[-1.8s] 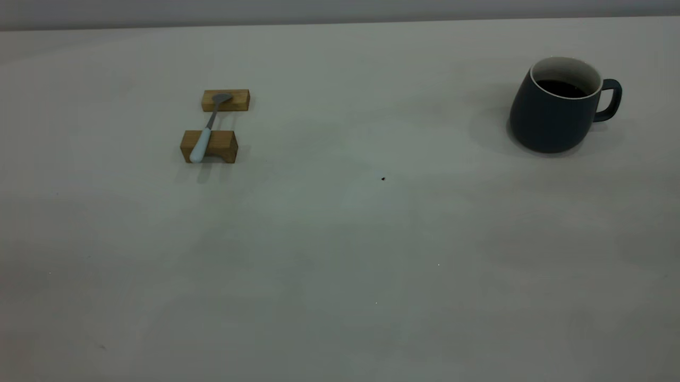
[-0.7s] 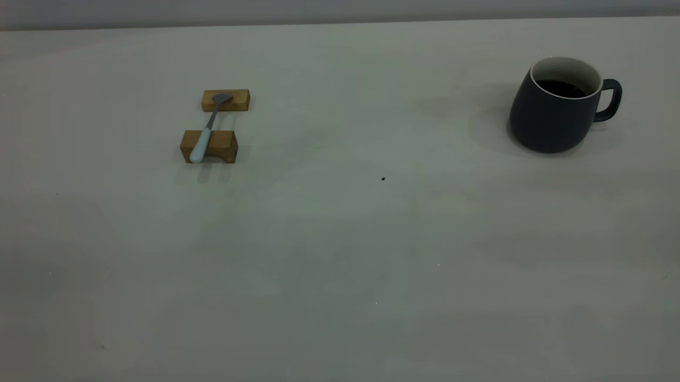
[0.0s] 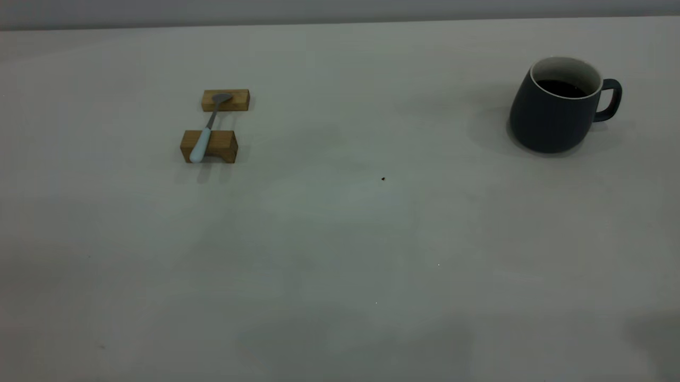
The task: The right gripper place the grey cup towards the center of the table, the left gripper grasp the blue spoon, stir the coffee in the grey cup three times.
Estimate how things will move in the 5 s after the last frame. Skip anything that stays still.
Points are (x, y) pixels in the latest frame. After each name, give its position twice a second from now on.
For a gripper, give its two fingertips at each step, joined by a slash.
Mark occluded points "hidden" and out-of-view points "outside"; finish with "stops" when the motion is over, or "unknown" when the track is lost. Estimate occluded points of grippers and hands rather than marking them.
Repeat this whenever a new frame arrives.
dark grey cup of coffee: (559, 105) (559, 105) (557, 105) (530, 105) (503, 105) (447, 113) (391, 124) stops
robot's right gripper: outside outside (643, 100)/(663, 60) (623, 108)/(632, 65) (573, 115)/(576, 72) (478, 134)/(480, 92) (438, 107)/(456, 66) outside outside outside outside

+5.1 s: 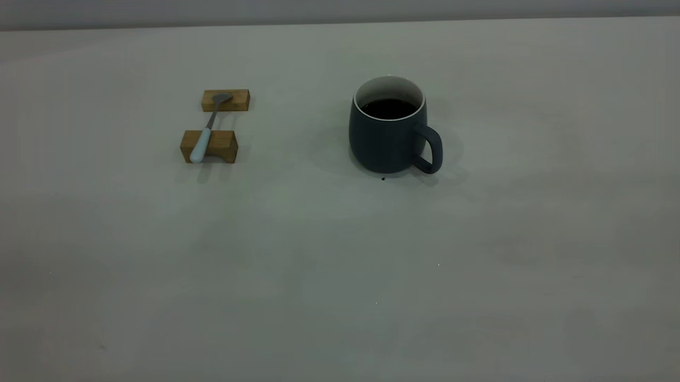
blue-handled spoon: (208, 129) (208, 129) (208, 129) (208, 129) (208, 129) (208, 127) (209, 73) (284, 28) (410, 40) (401, 83) (410, 82)
robot's left gripper: outside outside outside outside/(57, 19) (139, 122)/(193, 123) (173, 157)/(220, 157) (197, 142)/(209, 142) outside outside (435, 47)/(434, 38) (442, 52)/(441, 41)

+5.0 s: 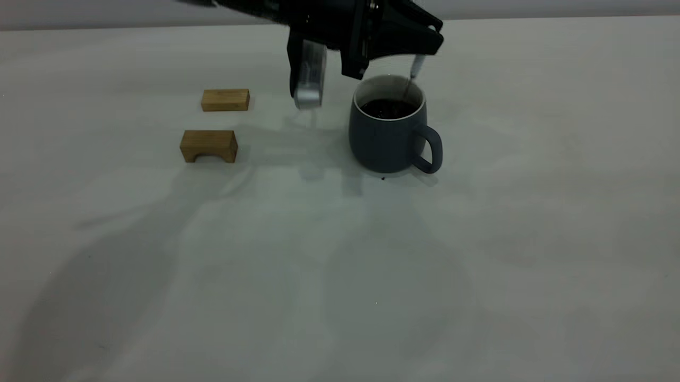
blue-handled spoon: (410, 82) (405, 85) (391, 89) (397, 91) (388, 91) (388, 94) (410, 106) stops
robot's left gripper: (442, 52)/(441, 41) (421, 59)/(420, 49) (433, 65)/(433, 57) (419, 52)/(419, 41) (404, 73)/(406, 64) (408, 71)/(411, 55) (332, 96)/(361, 65) outside outside outside outside

